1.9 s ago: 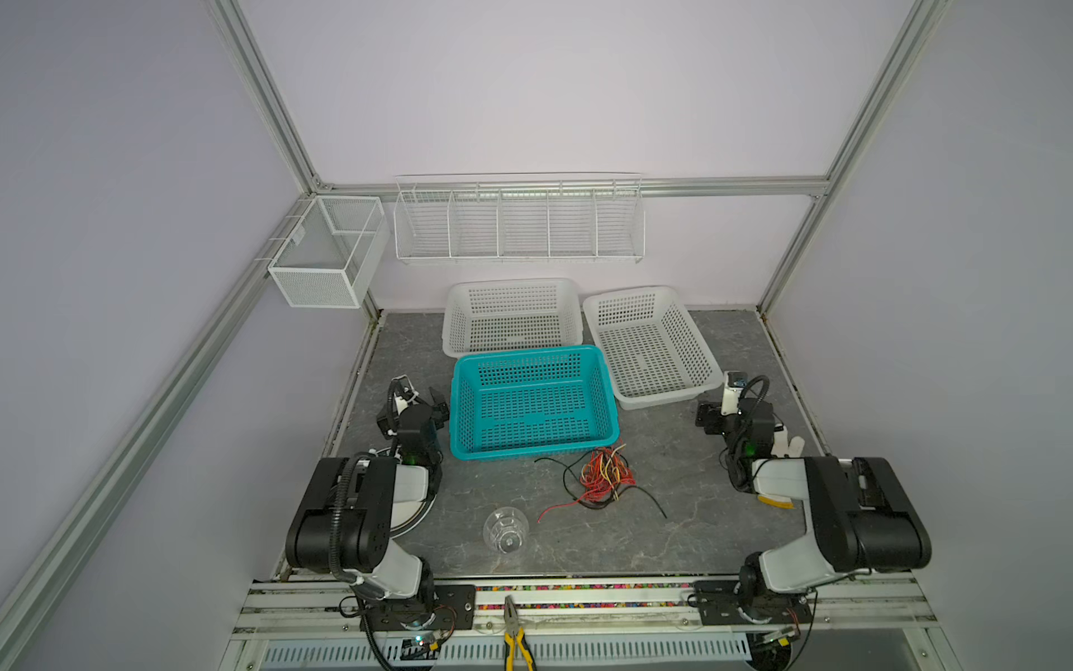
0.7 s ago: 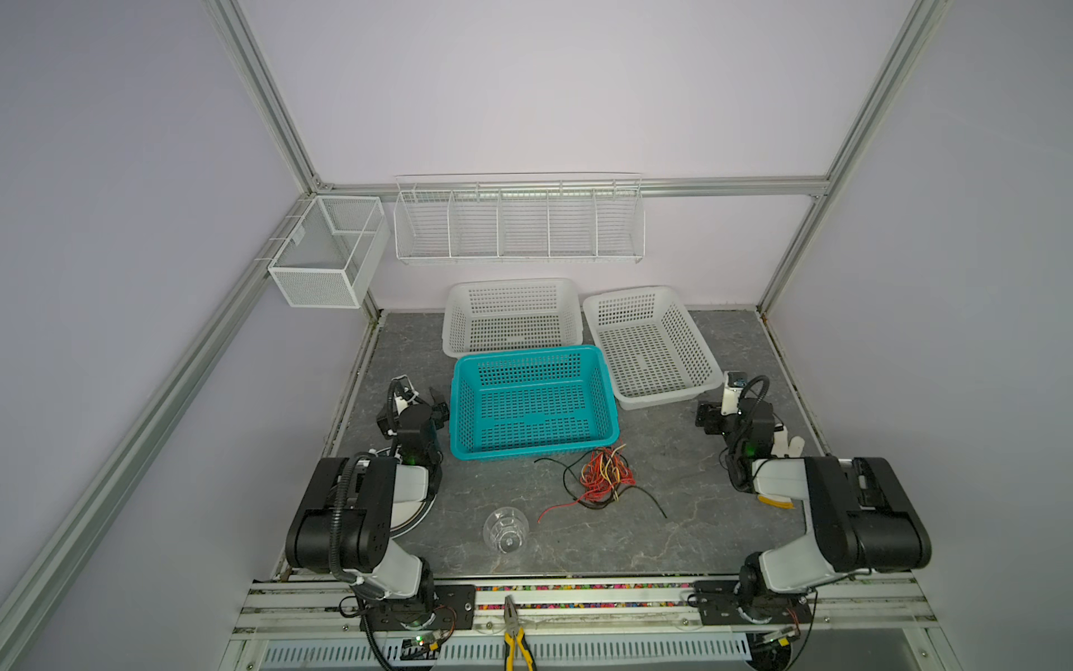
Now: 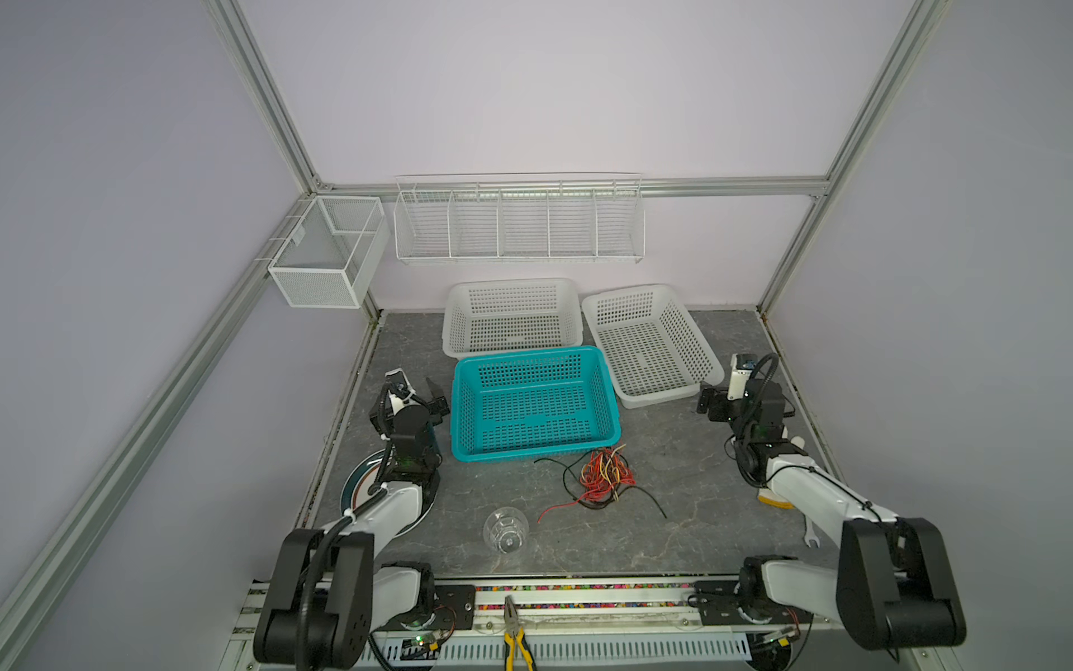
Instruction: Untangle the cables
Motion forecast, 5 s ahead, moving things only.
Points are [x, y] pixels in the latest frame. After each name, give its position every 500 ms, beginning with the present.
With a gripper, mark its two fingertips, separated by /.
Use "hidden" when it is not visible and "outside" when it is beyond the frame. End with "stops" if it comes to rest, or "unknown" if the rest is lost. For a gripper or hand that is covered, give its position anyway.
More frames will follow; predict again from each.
black cable: [585, 481] [585, 481] [585, 481] [585, 481] [585, 481] [585, 481] [607, 463] [626, 449] [638, 445] stops
black cable: [610, 488] [610, 488] [610, 488] [610, 488] [610, 488] [610, 488] [637, 485] [647, 481] stops
red cable: [602, 478] [602, 478] [602, 478] [602, 478] [602, 478] [600, 480] [625, 479] [639, 467] [647, 460] stops
yellow cable: [609, 470] [609, 470] [609, 470] [609, 470] [609, 470] [607, 471] [628, 471] [640, 460] [647, 454] stops
left gripper: [429, 379]/[446, 401] [451, 384]/[461, 413] [514, 406]/[514, 435] [552, 419]/[543, 451] [550, 417]/[542, 450] [550, 416]/[542, 450] [552, 415]/[545, 448] [560, 415]/[552, 449] [588, 422]/[576, 453] [613, 424]/[601, 450] [628, 422]/[618, 442]
right gripper: [701, 386]/[699, 409] [681, 399]/[684, 426] [644, 433]/[657, 460] [614, 460]/[634, 486] [611, 461]/[627, 485] [609, 466]/[614, 476] [625, 447]/[629, 455] [647, 443]/[650, 449] [661, 448]/[665, 454] stops

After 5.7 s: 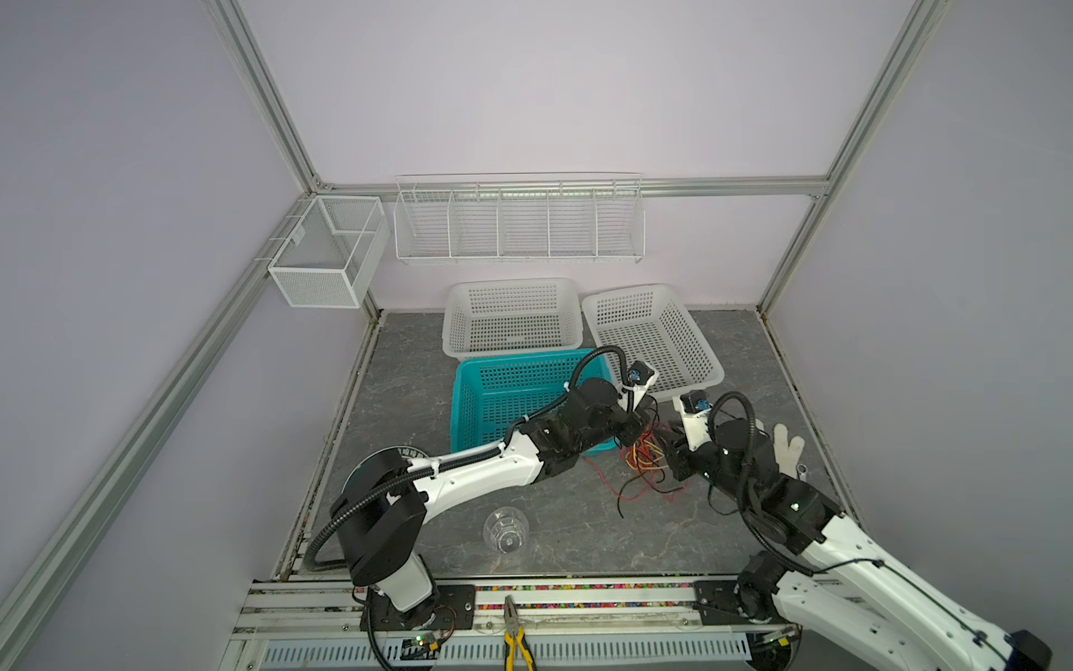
black cable: [650, 446] [661, 427] [669, 406] [665, 390] [619, 392] [575, 396] [545, 423] [519, 423] [510, 427] stops
black cable: [649, 476] [656, 456] [660, 457] [660, 468] [660, 469] [659, 470] [659, 470] [659, 470] [657, 468] [651, 461] [655, 443]
red cable: [646, 458] [651, 438] [654, 442] [654, 460] [653, 461] [652, 461] [650, 463] [651, 463] [653, 466] [666, 468] [684, 450]
yellow cable: [646, 453] [654, 435] [659, 441] [660, 460] [659, 460] [657, 460] [655, 461] [656, 461] [658, 464] [669, 466] [686, 447]
left gripper: [649, 418]/[642, 431] [672, 385]/[667, 394] [681, 357]/[677, 363] [670, 337]/[666, 344] [615, 344]/[612, 352] [564, 353]/[562, 361] [566, 379]/[562, 389] [566, 380]/[559, 406] [585, 399]/[574, 427] [601, 404]/[585, 434] [625, 418]/[605, 448]
right gripper: [662, 443]/[666, 450] [666, 438]/[668, 446] [672, 443]/[674, 451] [679, 451]/[680, 459] [677, 447]/[679, 456] [675, 444]/[677, 453] [668, 436]/[672, 459] [656, 430]/[663, 458] [639, 441]/[648, 466] [648, 449]/[652, 460] [674, 439]/[675, 448]

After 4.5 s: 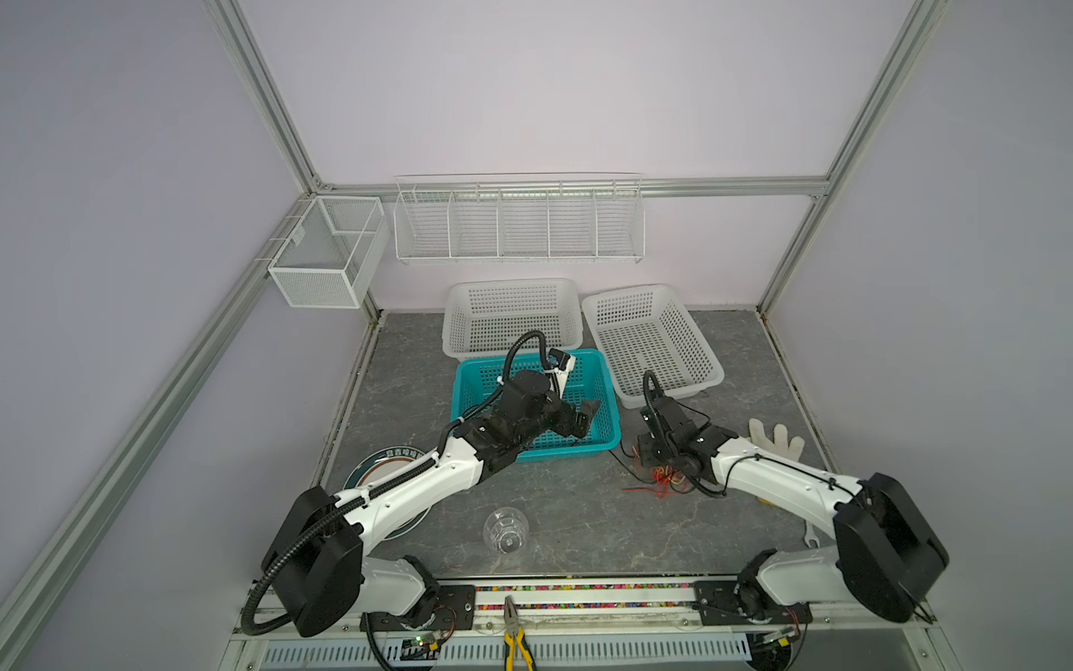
black cable: [650, 463] [654, 443] [657, 445] [660, 445] [658, 446] [656, 444] [656, 434] [639, 392] [587, 382] [513, 419] [538, 414]
red cable: [664, 470] [683, 451] [689, 448] [690, 446] [688, 447] [683, 451] [679, 468] stops
yellow cable: [667, 468] [686, 447] [689, 443] [690, 441] [688, 442] [684, 446] [688, 467] stops
left gripper: [599, 403]/[583, 433] [624, 417]/[605, 447] [635, 431]/[610, 460] [640, 459]/[615, 484] [643, 457]/[627, 478] [646, 454]/[637, 467] [639, 436]/[634, 444] [608, 401]/[605, 408] [555, 380]/[551, 386] [501, 382]/[498, 389] [547, 401]/[542, 408]
right gripper: [646, 450]/[650, 461] [673, 439]/[675, 448] [684, 438]/[686, 446] [687, 436]/[689, 444] [684, 434]/[686, 442] [677, 435]/[679, 443] [667, 449]/[669, 458] stops

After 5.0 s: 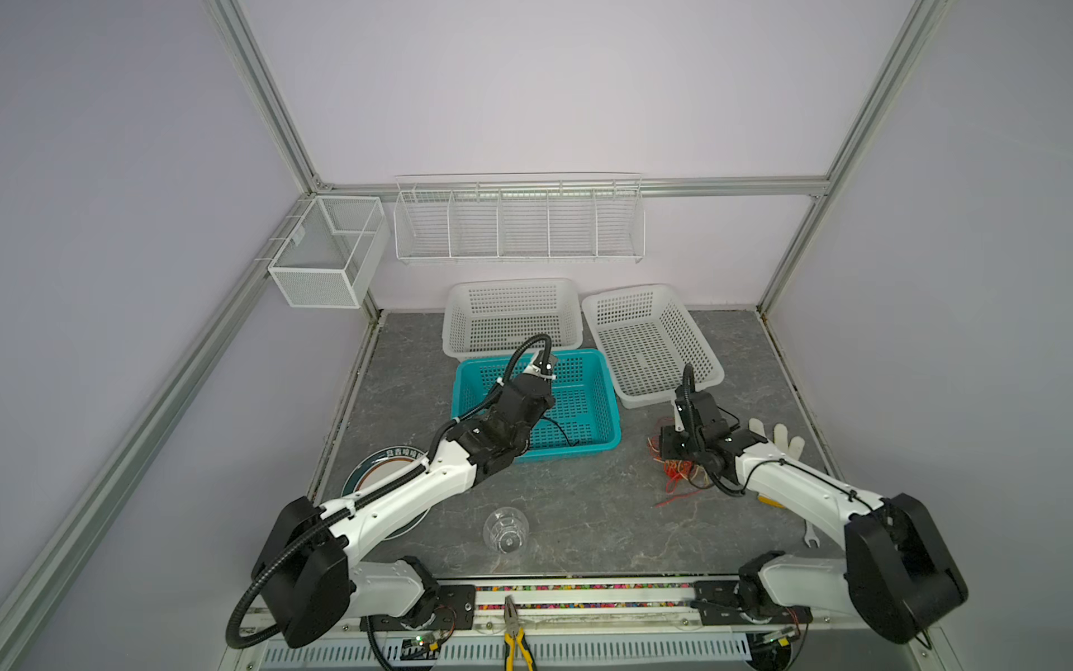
red cable: [677, 468] [676, 468] [665, 463] [661, 463] [662, 463] [664, 463] [666, 461] [664, 461] [661, 462] [657, 463] [660, 453]
yellow cable: [684, 466] [682, 466] [667, 462] stops
left gripper: [547, 401]/[542, 408] [575, 398]/[562, 414] [570, 399]/[555, 427] [585, 410]/[569, 441] [620, 431]/[604, 458] [644, 444]/[629, 468] [649, 441]/[633, 466] [649, 441]/[634, 466] [646, 445]/[631, 469] [642, 449]/[627, 471] [640, 451]/[629, 468]
right gripper: [661, 445]/[662, 453] [661, 441]/[662, 451] [653, 432]/[661, 453] [656, 428]/[665, 452] [674, 431]/[681, 457] [683, 442]/[688, 467] [679, 458]/[686, 484] [677, 458]/[684, 482] [665, 442]/[678, 466] [661, 435]/[671, 458] [667, 428]/[681, 457]

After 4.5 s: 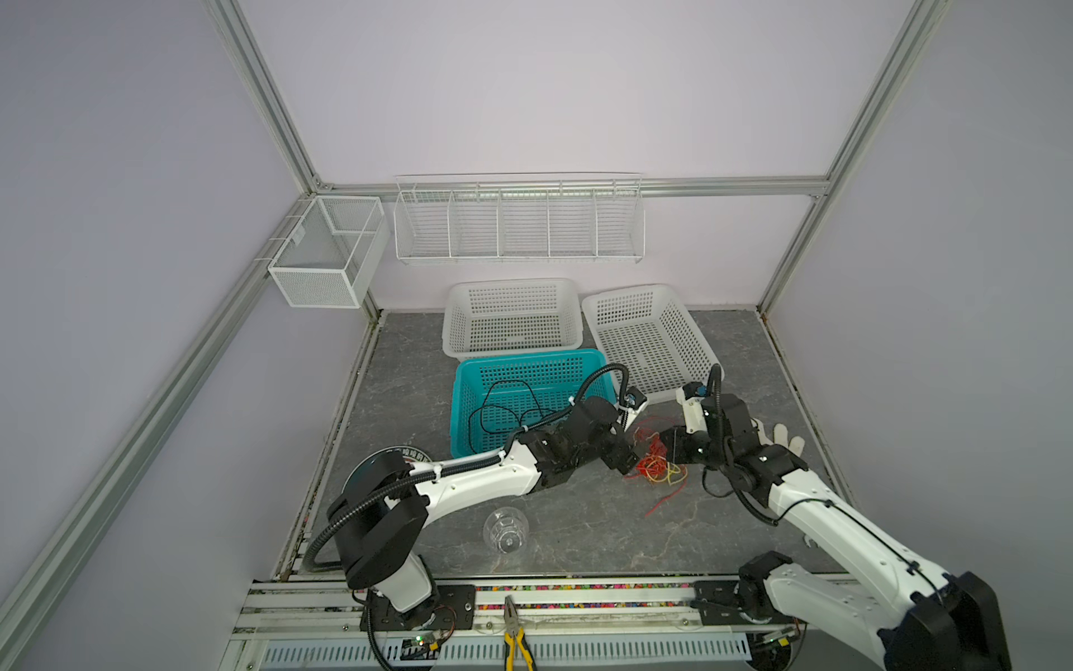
red cable: [657, 463] [660, 453] [662, 442] [661, 432] [673, 412] [672, 415] [666, 429] [669, 429] [669, 429] [664, 431] [652, 434]
yellow cable: [664, 470] [664, 461] [663, 453] [661, 443] [670, 425] [669, 428] [661, 441] [665, 440] [671, 444] [668, 448] [652, 453]
left gripper: [642, 450]/[627, 471] [639, 451]/[629, 468] [638, 451]/[631, 462] [641, 441]/[636, 449] [653, 423]/[648, 430] [652, 425]/[647, 432] [644, 435]/[639, 442] [644, 436]/[639, 443] [646, 437]/[641, 444] [642, 438]/[637, 445] [629, 439]/[624, 446]
right gripper: [661, 434]/[671, 458] [668, 428]/[682, 457] [674, 422]/[690, 455] [673, 416]/[688, 449] [672, 425]/[685, 451] [682, 427]/[690, 450] [675, 428]/[684, 452] [662, 425]/[673, 449] [672, 427]/[678, 444] stops

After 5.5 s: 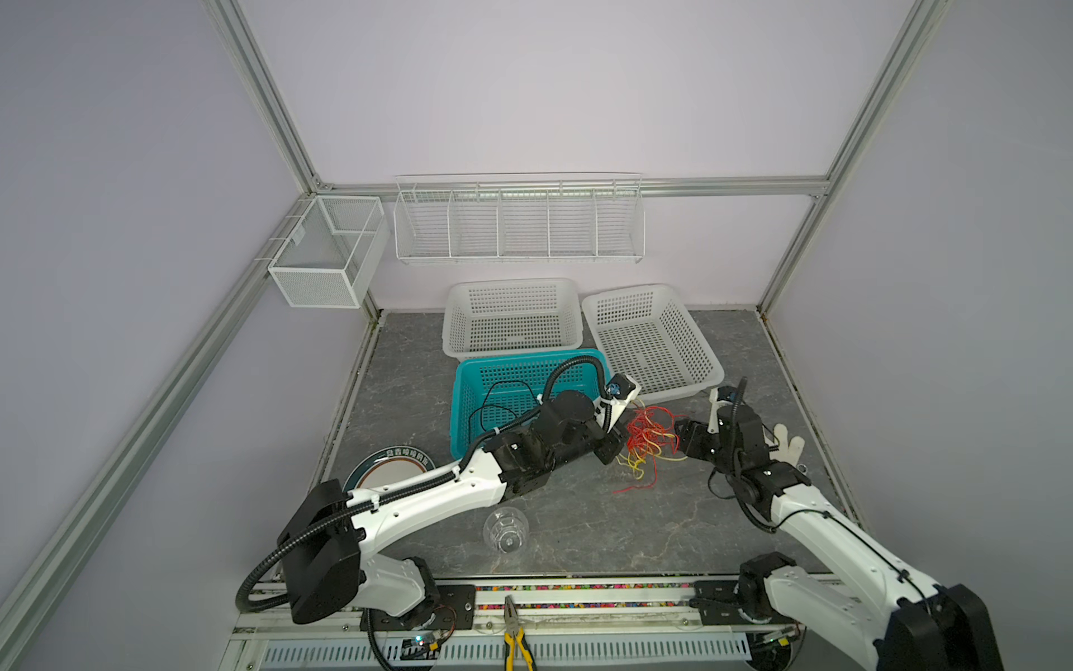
right gripper: [674, 424]/[679, 443] [679, 428]/[689, 455] [668, 419]/[681, 446] [668, 413]/[680, 440] [661, 407]/[676, 435] [655, 415]/[671, 442] [660, 414]/[673, 440] [657, 418]/[670, 441] [663, 423]/[670, 439] [689, 429]/[689, 441] [704, 423]/[702, 434]

